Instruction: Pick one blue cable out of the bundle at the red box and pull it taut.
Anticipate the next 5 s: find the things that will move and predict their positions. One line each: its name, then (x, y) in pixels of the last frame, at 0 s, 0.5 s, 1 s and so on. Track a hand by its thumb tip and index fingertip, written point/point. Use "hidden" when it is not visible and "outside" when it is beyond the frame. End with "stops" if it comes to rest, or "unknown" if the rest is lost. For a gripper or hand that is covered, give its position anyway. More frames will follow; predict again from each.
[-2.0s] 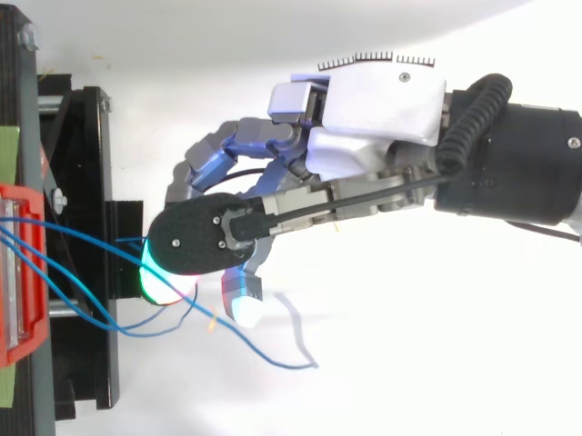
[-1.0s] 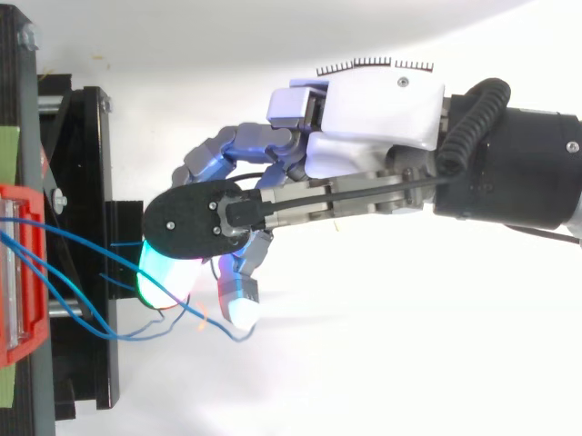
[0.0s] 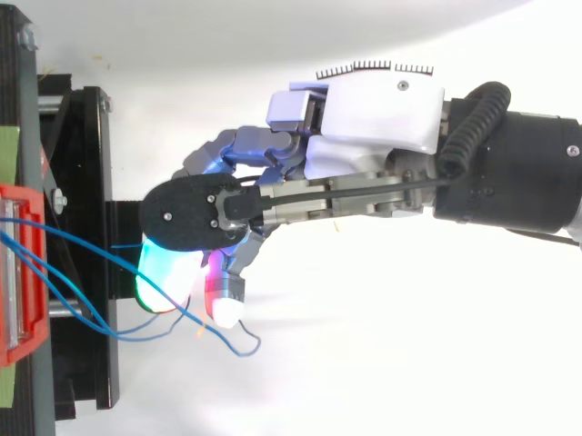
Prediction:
blue cable: (161, 292) (164, 290) (164, 285) (164, 286) (164, 280) (168, 264) (169, 264) (175, 268) (178, 270) (179, 273) (181, 278)
five-fingered robot hand: (147, 220)/(157, 302) (147, 213)/(156, 300) (169, 291)/(157, 297) (172, 302)/(156, 296) (170, 277)/(154, 293) (181, 228)/(166, 284) (182, 226)/(166, 286) (180, 220)/(167, 287) (177, 211)/(168, 288) (173, 206)/(167, 291) (166, 204)/(164, 296)

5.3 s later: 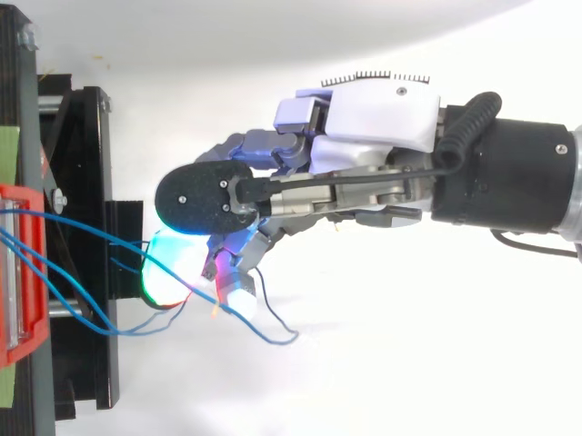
blue cable: (182, 282) (184, 287) (184, 291) (179, 291) (175, 291) (175, 290) (175, 290) (173, 288) (170, 284) stops
five-fingered robot hand: (163, 203)/(163, 299) (162, 251)/(156, 305) (163, 292)/(149, 309) (167, 306)/(144, 308) (172, 318)/(139, 307) (174, 320)/(140, 306) (177, 322)/(140, 305) (177, 322)/(139, 305) (176, 321)/(137, 305) (169, 311)/(137, 306) (166, 307)/(138, 305)

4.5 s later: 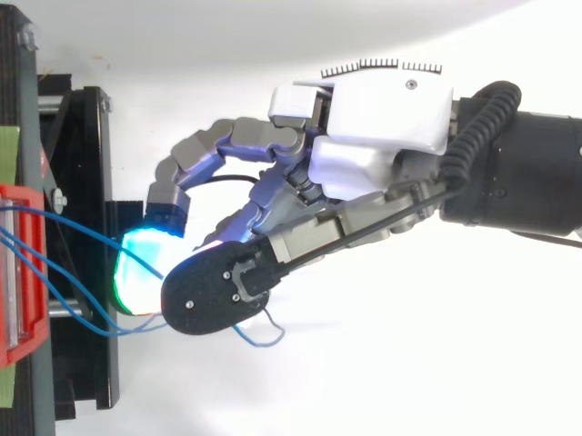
blue cable: (170, 284) (169, 282) (172, 286) (175, 291) (178, 295) (178, 296) (179, 296) (180, 296) (182, 297) (179, 293) (176, 290)
five-fingered robot hand: (169, 311)/(137, 306) (166, 307)/(138, 305) (167, 308)/(140, 310) (168, 309)/(142, 315) (169, 313)/(142, 318) (169, 322)/(141, 319) (170, 315)/(141, 319) (171, 308)/(141, 319) (181, 342)/(142, 319) (180, 342)/(142, 319) (177, 337)/(142, 319)

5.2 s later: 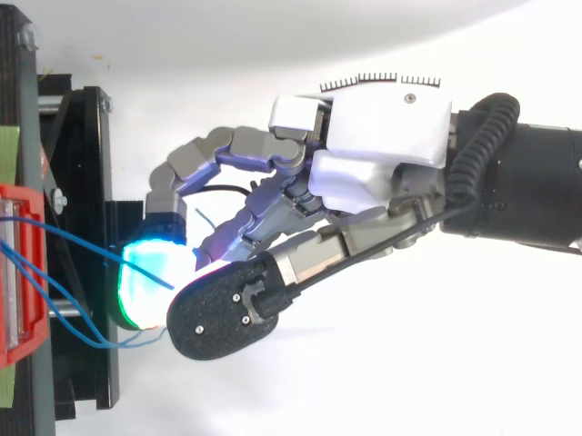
blue cable: (175, 289) (173, 288) (173, 281) (173, 267) (172, 251) (168, 227) (169, 200) (171, 176) (173, 151) (179, 149) (184, 150)
five-fingered robot hand: (176, 335)/(142, 320) (172, 327)/(141, 321) (168, 313)/(141, 323) (162, 291)/(144, 324) (157, 266)/(146, 319) (158, 237)/(151, 292) (163, 227)/(162, 261) (174, 201)/(176, 216) (185, 176)/(189, 172) (190, 181)/(192, 168) (190, 184)/(195, 171)

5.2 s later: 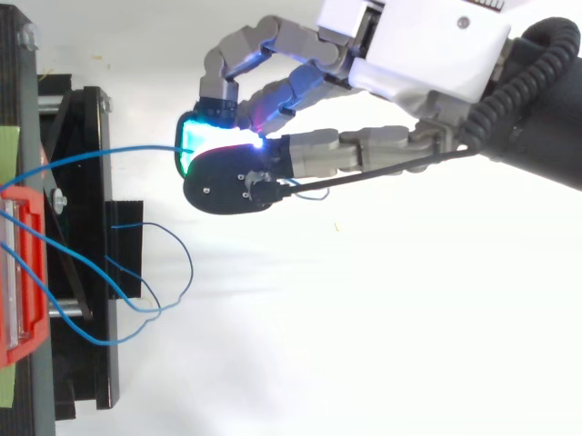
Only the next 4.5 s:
blue cable: (187, 151) (191, 163) (191, 168) (194, 175) (199, 185) (203, 209) (198, 217) stops
five-fingered robot hand: (191, 184)/(197, 173) (221, 189)/(226, 180) (220, 191)/(228, 190) (229, 194)/(239, 198) (239, 200)/(247, 208) (255, 218)/(251, 228) (252, 229)/(231, 237) (250, 230)/(226, 238) stops

